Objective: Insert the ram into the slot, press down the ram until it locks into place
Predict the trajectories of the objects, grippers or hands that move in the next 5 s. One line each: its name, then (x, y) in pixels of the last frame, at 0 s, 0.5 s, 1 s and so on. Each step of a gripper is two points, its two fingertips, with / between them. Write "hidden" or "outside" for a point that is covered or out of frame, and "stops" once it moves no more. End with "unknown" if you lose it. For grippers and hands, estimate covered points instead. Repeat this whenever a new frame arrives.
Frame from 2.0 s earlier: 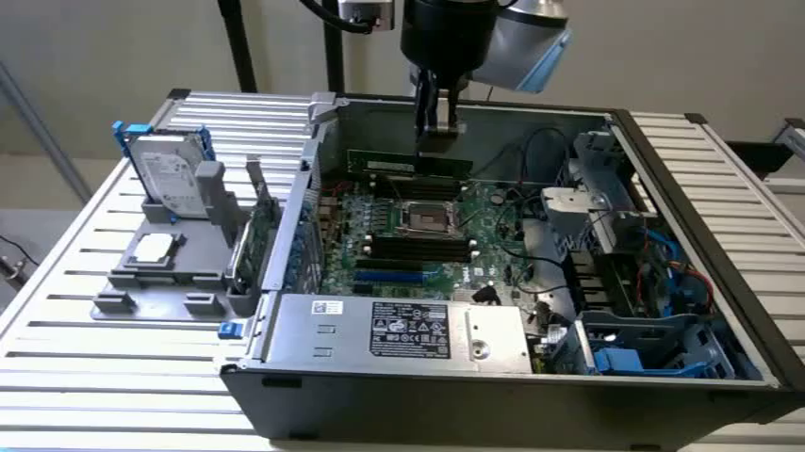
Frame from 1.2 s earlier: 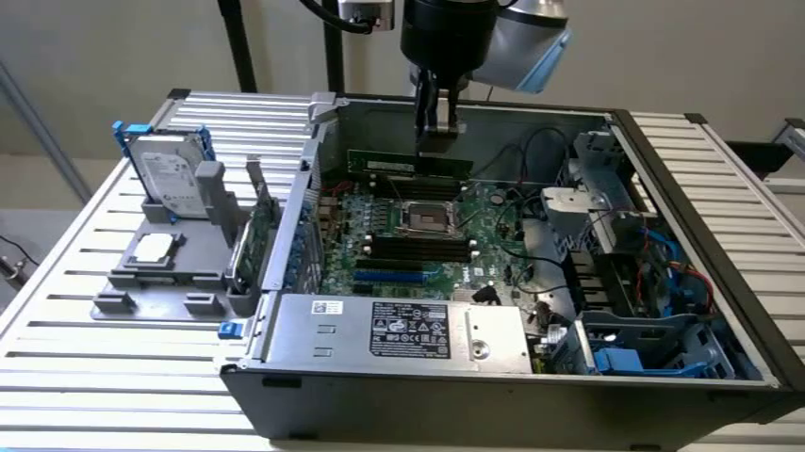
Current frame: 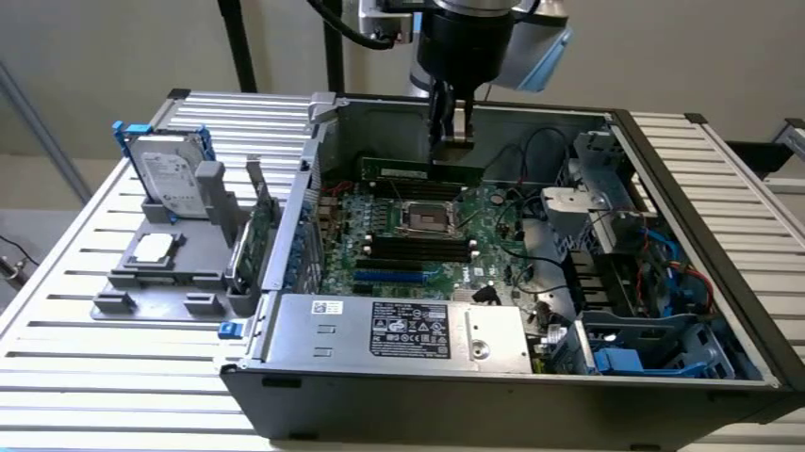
green RAM module: (421, 172) (425, 178) (428, 183) (430, 190) (431, 196) (431, 201) (431, 207) (431, 213) (430, 217) (429, 223) (428, 228)
gripper: (440, 163)/(440, 165) (441, 169)/(441, 170) (443, 175)/(443, 176) (445, 180)/(445, 182) (445, 186)/(446, 188) (445, 191)/(445, 193) (444, 197)/(444, 198) (443, 202)/(443, 204) (441, 207)/(442, 209) (440, 211)/(441, 213) (439, 216)/(439, 218)

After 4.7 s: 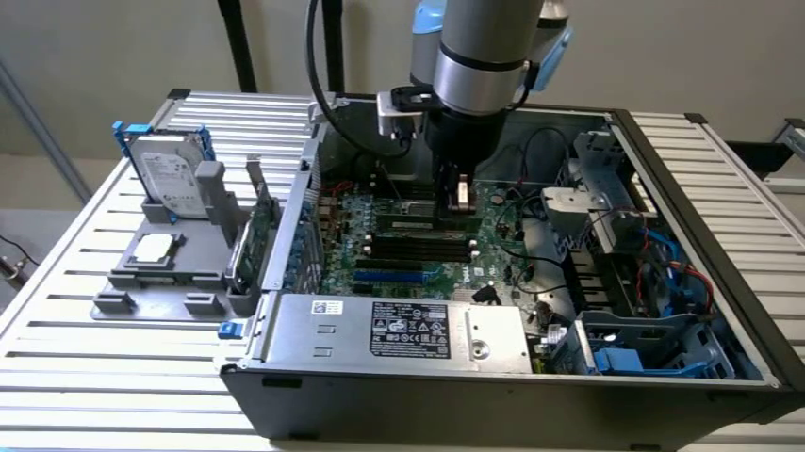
green RAM module: (429, 225) (428, 230) (426, 235) (425, 239) stops
gripper: (440, 213)/(440, 215) (438, 218)/(439, 220) (437, 223)/(438, 224) (436, 227)/(436, 229) stops

